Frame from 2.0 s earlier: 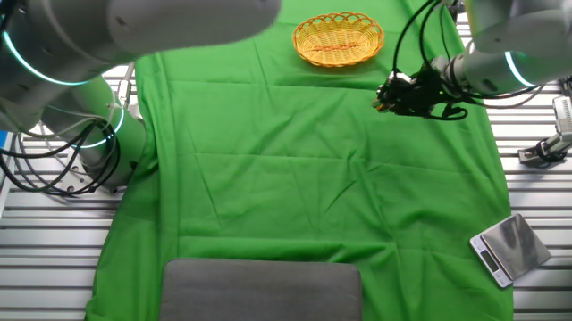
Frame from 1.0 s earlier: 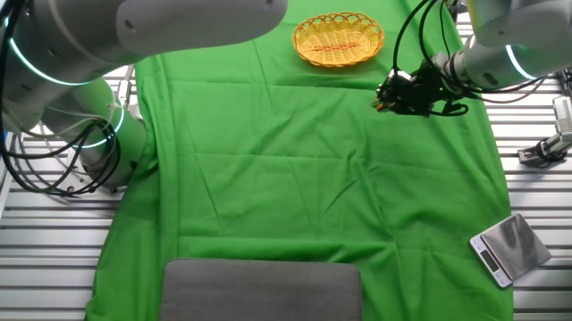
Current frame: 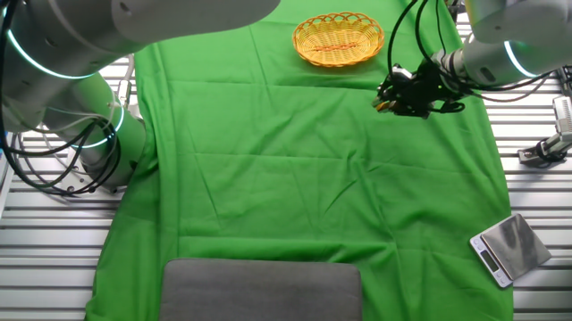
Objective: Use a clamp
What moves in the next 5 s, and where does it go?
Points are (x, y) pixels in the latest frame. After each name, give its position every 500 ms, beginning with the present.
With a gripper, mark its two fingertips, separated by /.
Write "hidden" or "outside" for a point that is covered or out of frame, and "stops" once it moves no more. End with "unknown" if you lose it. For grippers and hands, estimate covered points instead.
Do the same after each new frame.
small orange clamp: (382, 105) (382, 105) (382, 105) (380, 102) (375, 94) (370, 87) (365, 84) (359, 81) stops
gripper: (375, 105)/(379, 108) (375, 105)/(379, 108) (375, 105)/(379, 108) (375, 105)/(378, 108) (374, 103)/(377, 106) (362, 85)/(365, 88) (357, 83)/(360, 86) (352, 80)/(355, 84) stops

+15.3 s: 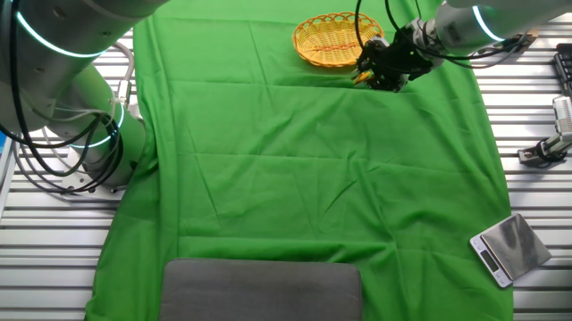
small orange clamp: (363, 77) (363, 77) (363, 77) (371, 80) (390, 87) (396, 90) (387, 88) (376, 85) (362, 81) (354, 78) (355, 78)
gripper: (354, 79)/(357, 83) (353, 79)/(355, 83) (353, 79)/(356, 83) (364, 83)/(367, 87) (391, 92)/(394, 96) (390, 92)/(393, 97) (380, 90)/(383, 94) (355, 83)/(358, 87) (345, 80)/(348, 84) stops

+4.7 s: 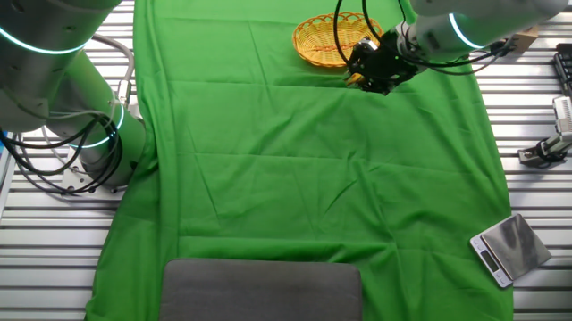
small orange clamp: (355, 78) (355, 78) (354, 78) (354, 77) (352, 76) (326, 71) (316, 69) (305, 66) (299, 64) stops
gripper: (346, 80)/(348, 84) (346, 80)/(349, 84) (347, 80)/(350, 84) (346, 80)/(349, 84) (340, 78)/(343, 82) (309, 72)/(311, 77) (301, 70)/(303, 75) (296, 66)/(298, 71) (291, 62)/(292, 67) stops

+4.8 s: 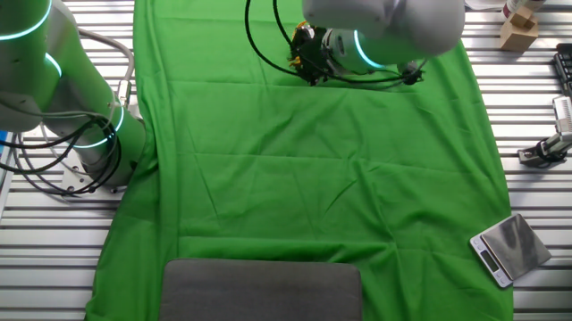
gripper: (290, 60)/(292, 65) (289, 58)/(290, 63) (287, 58)/(289, 63) (287, 59)/(289, 63) (290, 60)/(292, 65) (294, 62)/(296, 66) (297, 65)/(300, 69) (299, 66)/(302, 70) stops

